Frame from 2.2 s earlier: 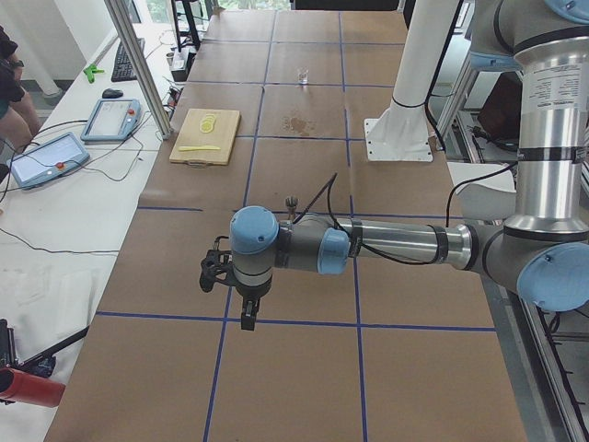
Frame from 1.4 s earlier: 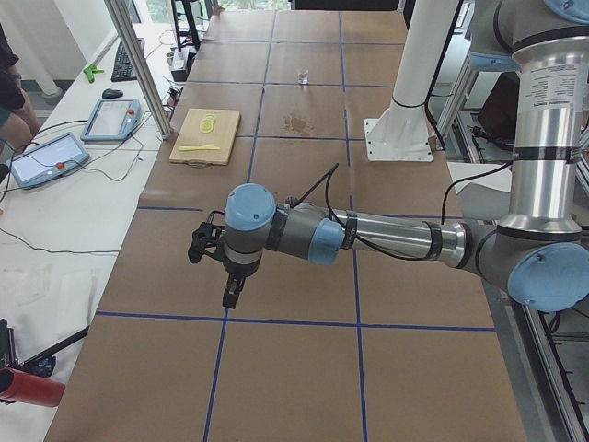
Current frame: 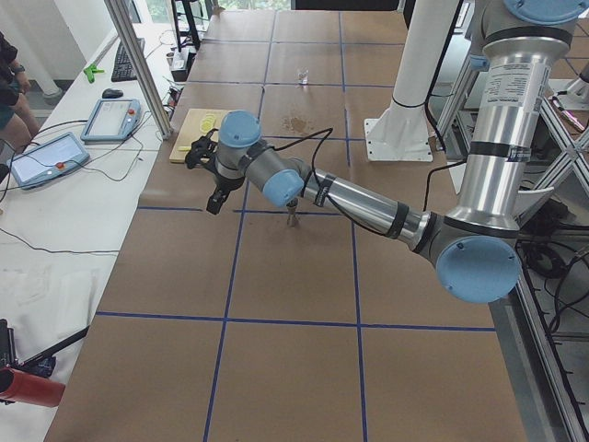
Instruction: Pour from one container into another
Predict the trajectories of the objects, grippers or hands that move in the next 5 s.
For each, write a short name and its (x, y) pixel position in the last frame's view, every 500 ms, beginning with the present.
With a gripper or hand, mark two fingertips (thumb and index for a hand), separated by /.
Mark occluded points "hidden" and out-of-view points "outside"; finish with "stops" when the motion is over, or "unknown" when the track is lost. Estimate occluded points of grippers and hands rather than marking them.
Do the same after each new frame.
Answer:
robot's left gripper: (217, 211)/(233, 187) (262, 191)/(271, 168) (303, 185)/(303, 162) (332, 199)/(323, 179) (337, 199)/(326, 182) (326, 205)/(316, 189) (319, 218)/(309, 203) (311, 216)/(300, 201) (306, 218)/(294, 204) (305, 222)/(293, 208) (301, 223)/(291, 209)
robot's right gripper: (291, 1)/outside (294, 3)/outside (293, 5)/outside (293, 6)/(295, 0) (293, 6)/(295, 0) (293, 6)/(295, 0) (293, 5)/(295, 0) (292, 6)/(294, 1) (291, 9)/(295, 4) (292, 21)/(297, 15) (293, 28)/(298, 22)

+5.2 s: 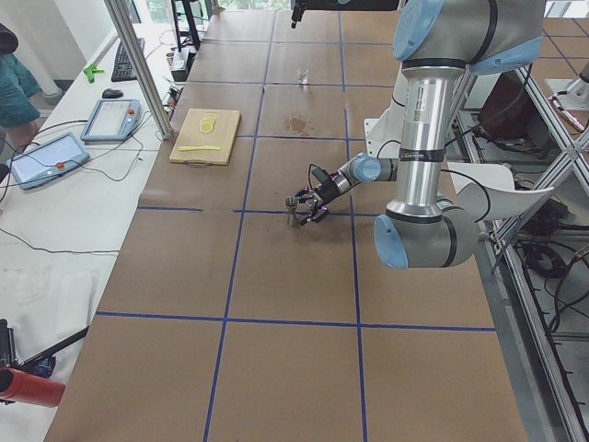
steel jigger: (292, 211) (292, 211) (292, 211) (290, 210) (288, 208) (283, 203) (276, 182) (275, 153) (274, 130) (275, 114) (281, 107)
robot's left gripper: (300, 224)/(289, 210) (295, 225)/(285, 211) (288, 224)/(279, 212) (285, 220)/(278, 211) (283, 220)/(277, 212) (276, 215)/(273, 212) (269, 196)/(266, 193) (267, 162)/(265, 159) (265, 139)/(265, 136) (266, 119)/(267, 115) (272, 118)/(273, 115)
robot's right gripper: (294, 30)/(299, 24) (296, 35)/(302, 28) (298, 38)/(304, 31) (299, 39)/(304, 32) (301, 44)/(307, 37) (304, 48)/(310, 41) (305, 53)/(311, 46) (309, 62)/(314, 53) (313, 67)/(316, 59) stops

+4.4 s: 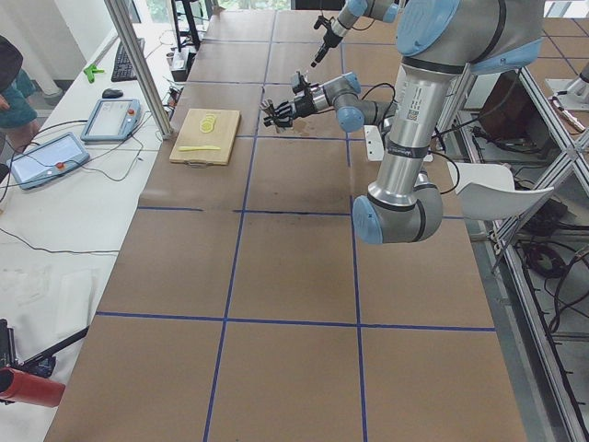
steel jigger: (273, 116) (279, 109) (286, 102) (287, 101) (287, 102) (287, 103) (286, 104) stops
robot's left gripper: (265, 123)/(265, 120) (270, 120)/(271, 117) (280, 108)/(282, 104) (282, 106)/(284, 103) (281, 107)/(284, 104) (281, 109)/(283, 106) stops
robot's right gripper: (313, 67)/(316, 60) (311, 67)/(314, 58) (310, 70)/(312, 59) (311, 75)/(312, 63) (309, 79)/(311, 67) (305, 77)/(307, 65) (302, 81)/(304, 69) (299, 83)/(302, 71) (299, 83)/(301, 73) (296, 78)/(297, 73) (296, 77)/(296, 70)

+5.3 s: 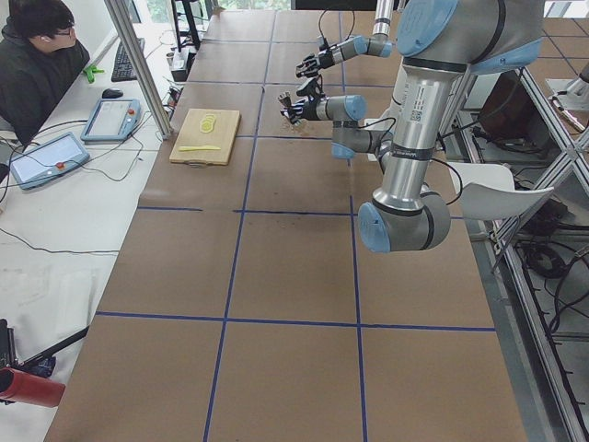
steel jigger: (290, 109) (301, 109) (308, 108) (309, 108) (310, 106) (311, 103) (311, 100) (311, 98) (311, 96) (311, 91) (310, 90)
small clear glass cup: (301, 71) (300, 69) (298, 65) (295, 55) (293, 49) (291, 48) (290, 48) (291, 49) (291, 50) (294, 52) (297, 52)
robot's left gripper: (285, 114)/(288, 112) (300, 116)/(303, 113) (305, 111)/(308, 109) (305, 112)/(308, 110) (306, 109)/(309, 106) (307, 104)/(310, 102) (308, 103)/(311, 101) (308, 103)/(311, 101) (308, 99)/(311, 97) (308, 95)/(310, 92) (307, 93)/(310, 91)
robot's right gripper: (298, 76)/(296, 70) (299, 75)/(295, 68) (296, 74)/(292, 66) (294, 65)/(290, 56) (288, 56)/(285, 45) (285, 56)/(282, 44) (285, 57)/(282, 45) (285, 57)/(282, 44) (287, 59)/(284, 46) (289, 60)/(286, 47) (292, 60)/(289, 47)

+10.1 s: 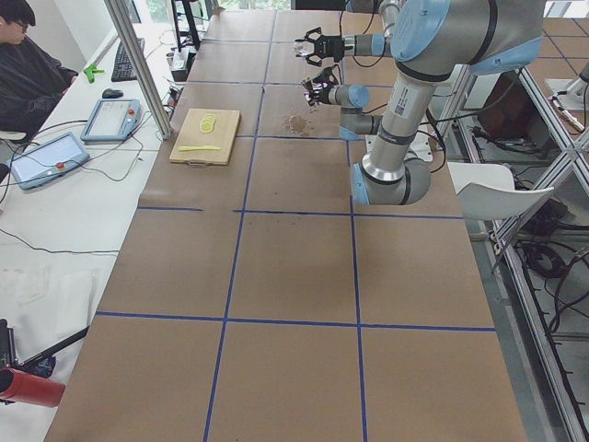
steel jigger: (309, 91) (309, 91) (309, 91) (308, 91) (307, 90) (297, 91) (284, 93) (274, 95) (271, 97) (271, 100) (271, 102)
small clear glass cup: (301, 49) (301, 48) (301, 47) (301, 43) (301, 38) (301, 35) (301, 32) (300, 31) (298, 34) (275, 31) (260, 29)
human hand on the left: outside outside (68, 75)/(74, 78) (66, 68)/(73, 72) (63, 59)/(71, 64) (60, 57)/(68, 63) (57, 58)/(64, 65) stops
human hand on the right: outside outside outside outside (66, 54)/(75, 61) (67, 52)/(75, 58) (67, 49)/(75, 55) (67, 47)/(76, 53) (67, 48)/(76, 53) (67, 45)/(76, 49) (66, 43)/(75, 47)
robot's left gripper: (306, 95)/(309, 93) (306, 96)/(309, 93) (306, 95)/(309, 92) (306, 94)/(309, 91) (303, 94)/(306, 91) (293, 92)/(296, 89) (272, 98)/(275, 95) (265, 99)/(267, 96) (263, 102)/(265, 99) (263, 107)/(265, 104) (262, 111)/(264, 109)
robot's right gripper: (296, 56)/(295, 43) (296, 55)/(295, 42) (296, 54)/(295, 41) (296, 49)/(295, 36) (296, 45)/(295, 32) (296, 41)/(295, 28) (296, 38)/(295, 26) (296, 35)/(296, 24) (295, 39)/(294, 28) (268, 40)/(266, 27) (247, 37)/(245, 26)

